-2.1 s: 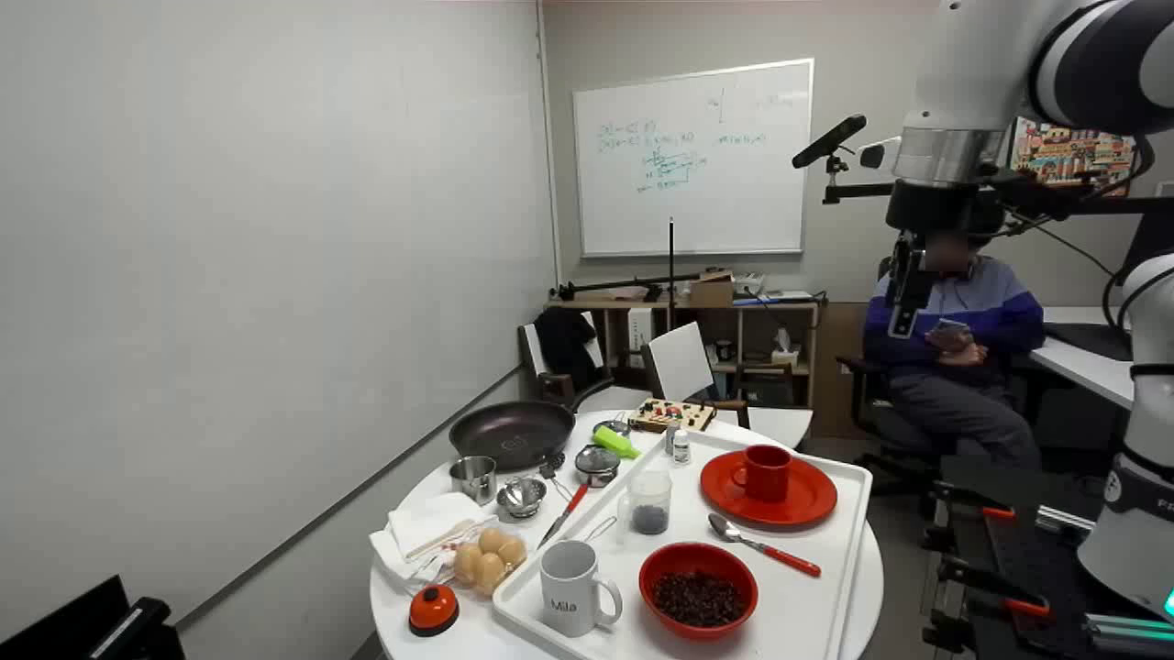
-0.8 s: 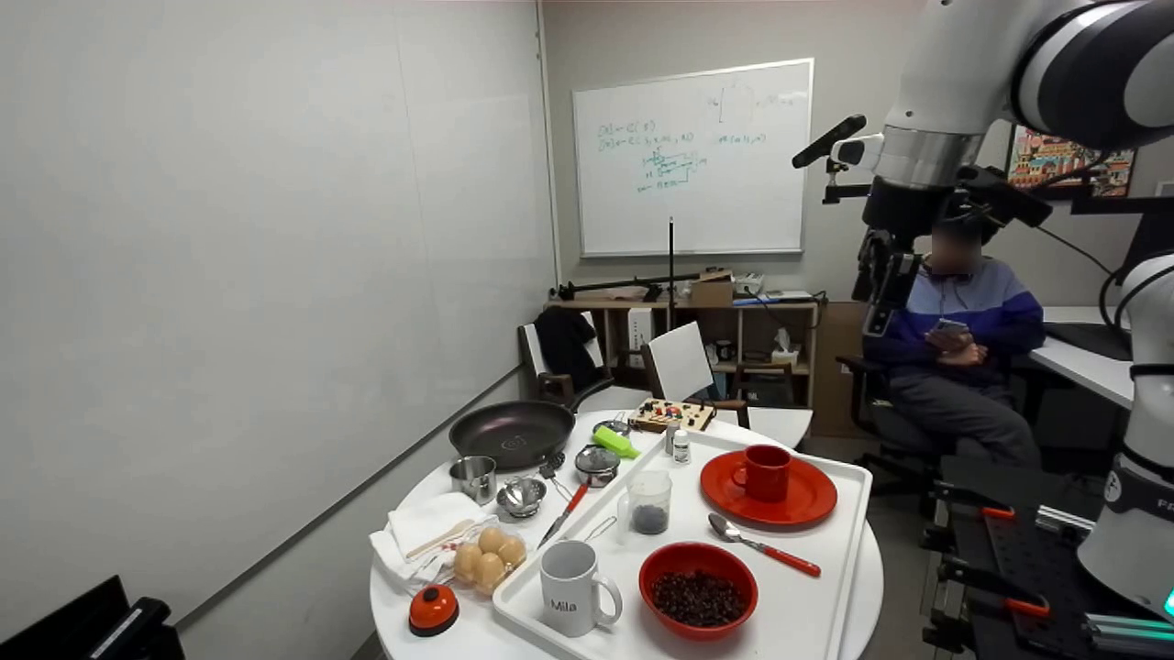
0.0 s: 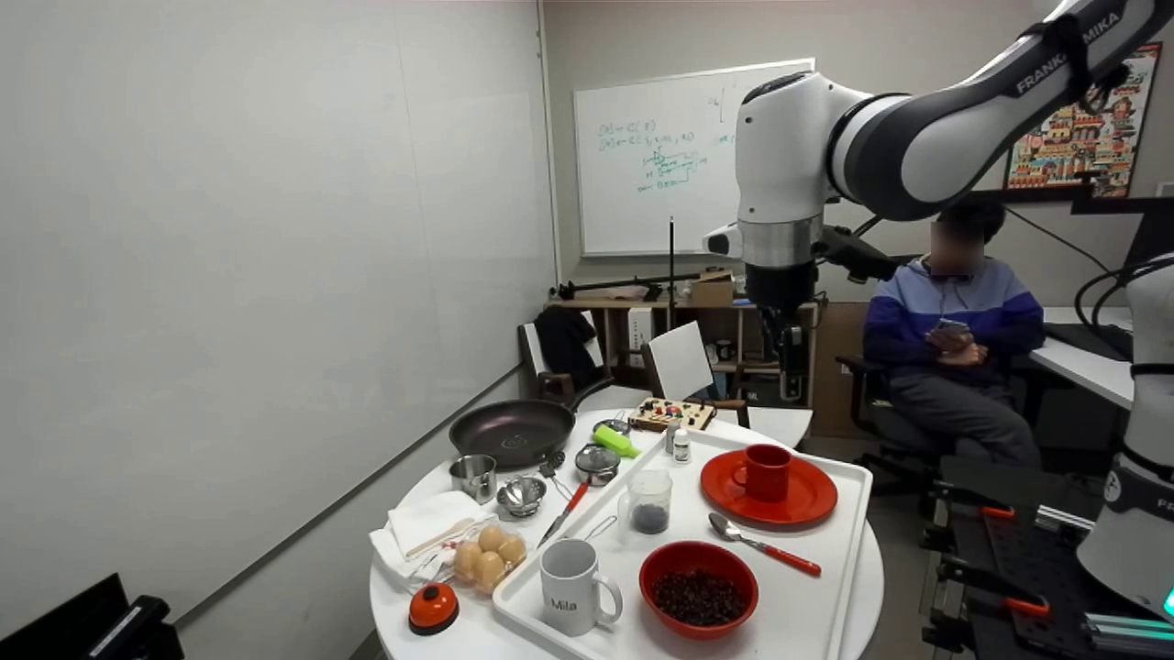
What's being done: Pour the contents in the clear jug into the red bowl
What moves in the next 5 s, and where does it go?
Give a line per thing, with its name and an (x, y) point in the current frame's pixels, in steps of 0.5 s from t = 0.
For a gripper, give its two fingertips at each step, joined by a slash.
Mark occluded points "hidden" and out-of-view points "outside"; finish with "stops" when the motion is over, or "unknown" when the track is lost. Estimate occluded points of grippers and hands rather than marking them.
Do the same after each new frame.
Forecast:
gripper: (768, 361)/(785, 396) (775, 363)/(795, 401) (763, 394)/(782, 435) (720, 398)/(735, 439) (676, 408)/(686, 449) (660, 413)/(672, 454) (629, 436)/(644, 474) (621, 457)/(649, 486) (623, 462)/(652, 490) (619, 470)/(655, 496) (616, 485)/(657, 505)

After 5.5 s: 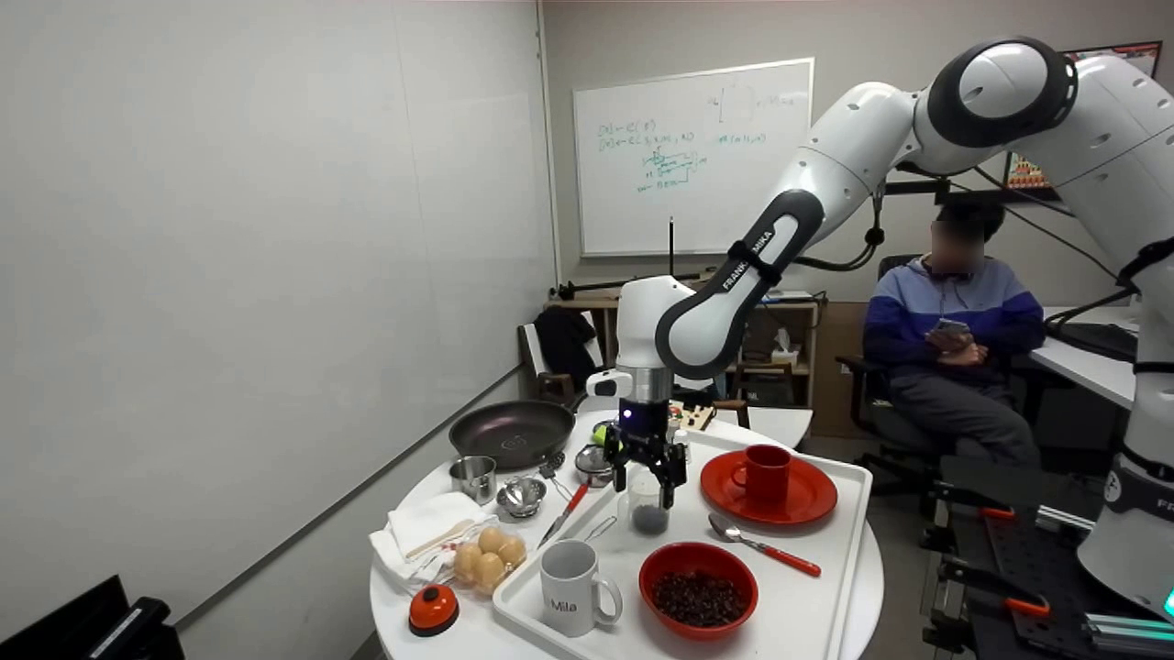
clear plastic jug: (648, 502) (648, 502) (648, 502) (648, 502) (648, 502) (648, 502) (645, 503) (628, 506) (613, 510) (616, 520) (638, 539)
gripper: (621, 491)/(663, 509) (601, 502)/(642, 521) (587, 482)/(626, 502) (597, 484)/(635, 502) (605, 490)/(643, 506) (617, 502)/(635, 509) (620, 504)/(632, 509) (601, 507)/(614, 511) (583, 505)/(597, 510) (586, 511)/(601, 516) (607, 524)/(625, 528)

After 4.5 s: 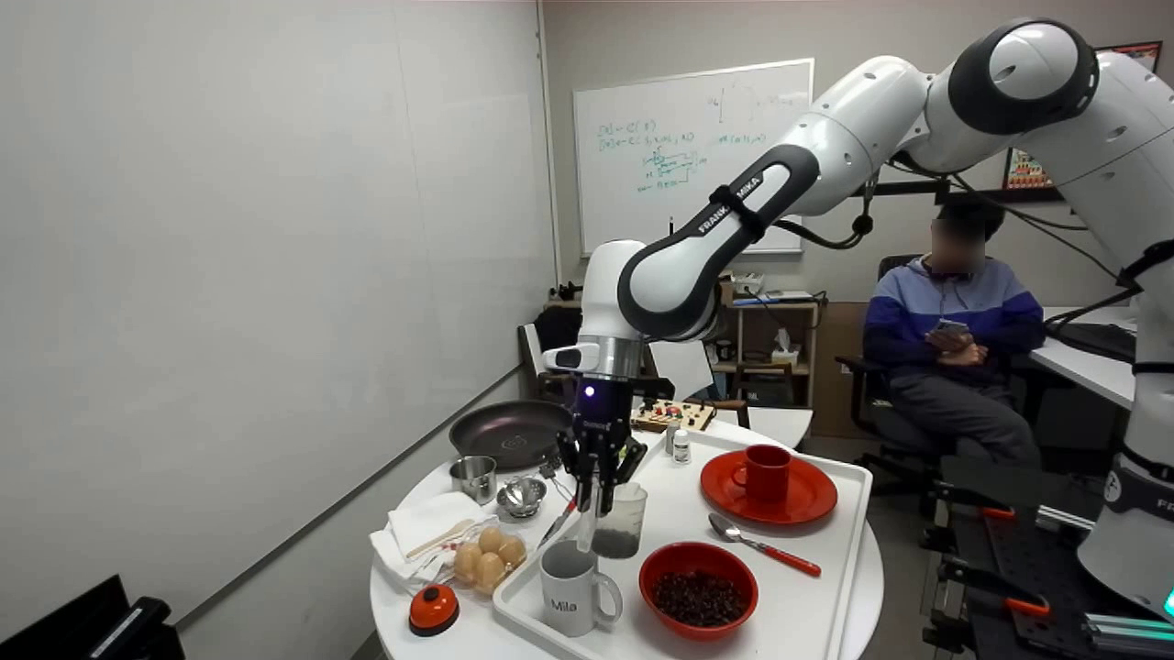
clear plastic jug: (614, 519) (637, 538) (640, 532) (642, 525) (646, 517) (660, 502) (666, 475) (668, 459) (666, 447) (666, 432) (666, 424)
gripper: (585, 510)/(600, 515) (605, 523)/(623, 527) (618, 530)/(637, 534) (613, 494)/(629, 498) (625, 469)/(641, 470) (643, 450)/(661, 449) (651, 420)/(669, 417) (654, 406)/(672, 402) (654, 396)/(672, 392) (656, 383)/(674, 379) (657, 377)/(676, 373)

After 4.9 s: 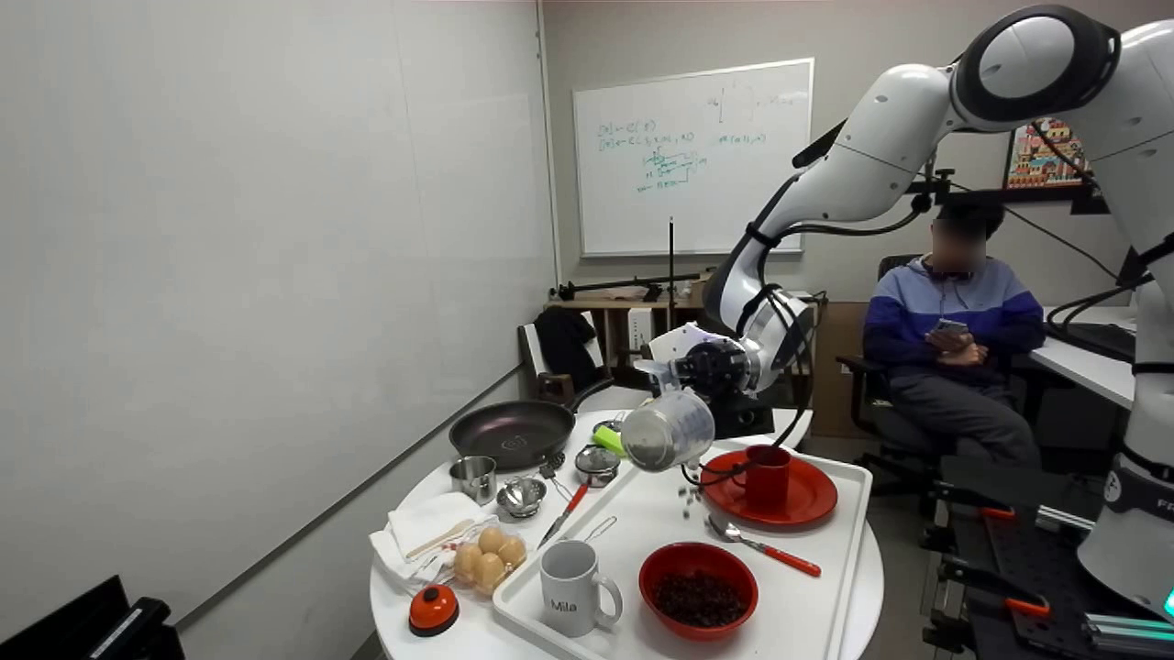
clear plastic jug: (666, 425) (666, 417) (665, 407) (668, 400) (668, 398) (672, 382) (675, 367) (661, 404) (649, 441) (643, 473) (644, 480)
gripper: (657, 379)/(675, 374) (657, 371)/(676, 366) (657, 361)/(676, 357) (660, 355)/(679, 349) (660, 354)/(679, 349) (664, 340)/(682, 335) (671, 328)/(689, 323) (665, 343)/(683, 338) (643, 392)/(660, 390) (634, 430)/(649, 431) (627, 441)/(640, 446)

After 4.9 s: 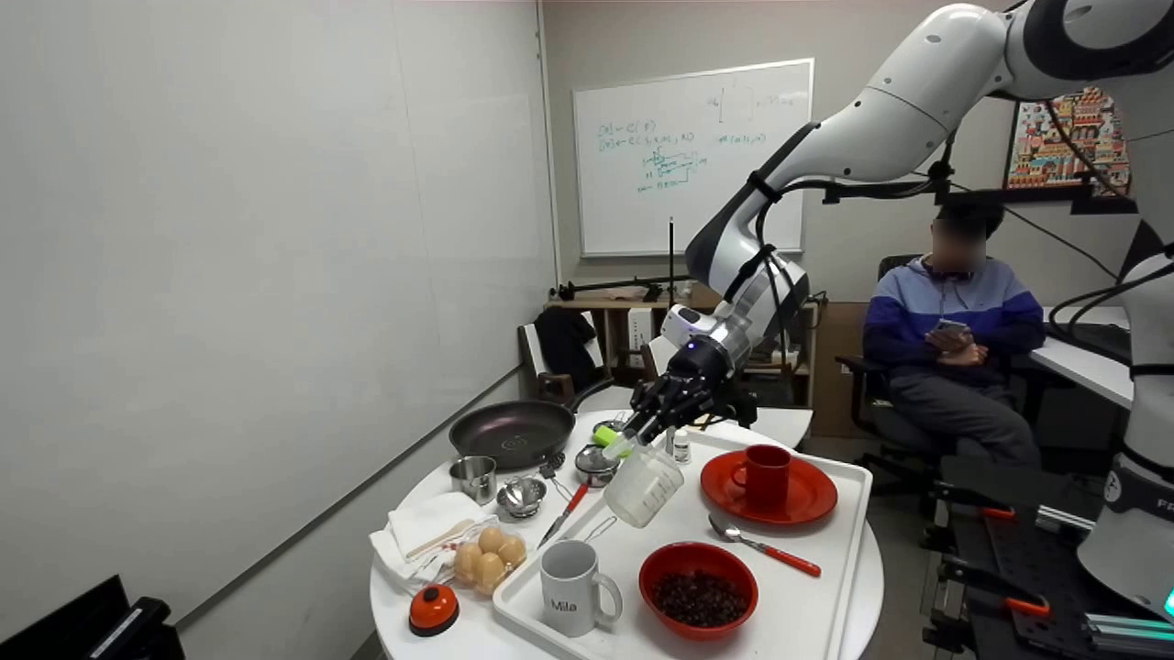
clear plastic jug: (642, 484) (648, 471) (655, 467) (662, 467) (670, 467) (672, 472) (672, 476) (671, 477) (670, 479) (673, 494) (677, 515)
gripper: (629, 440)/(642, 445) (630, 439)/(640, 447) (633, 449)/(644, 458) (640, 466)/(651, 474) (643, 458)/(653, 466) (644, 463)/(655, 470) (642, 468)/(652, 474) (642, 469)/(652, 476) (640, 468)/(650, 475) (638, 473)/(648, 479) (643, 511)/(652, 519)

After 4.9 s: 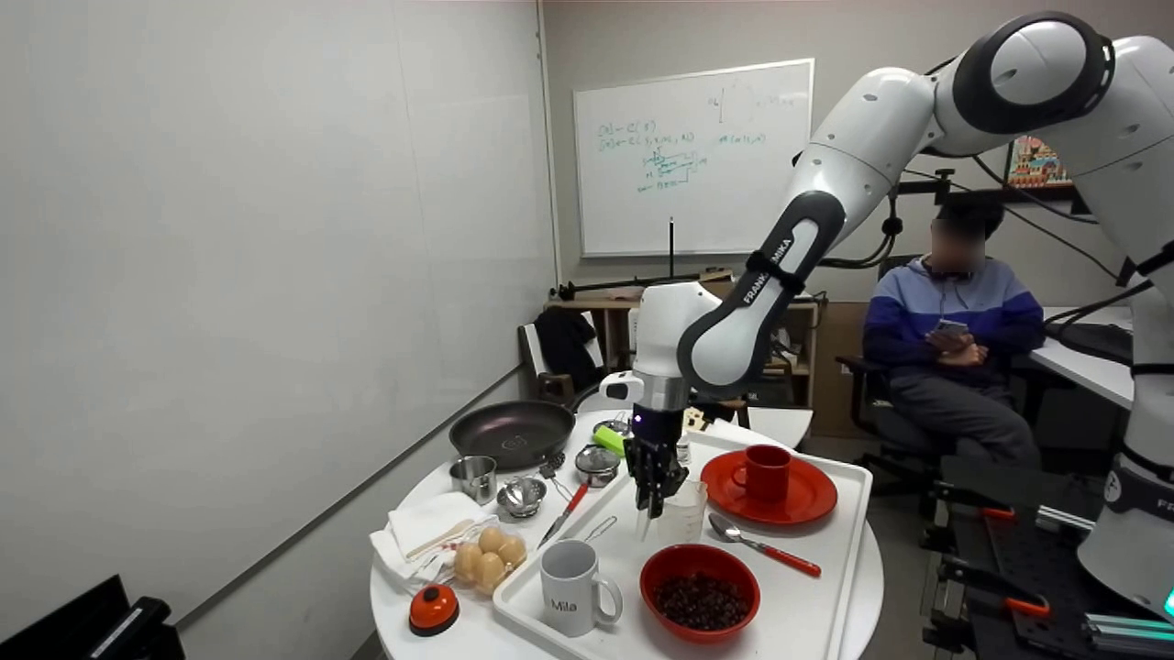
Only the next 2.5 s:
gripper: (642, 507)/(652, 515) (640, 517)/(649, 525) (637, 514)/(652, 528) (614, 494)/(647, 523) (581, 453)/(615, 486) (605, 405)/(634, 439)

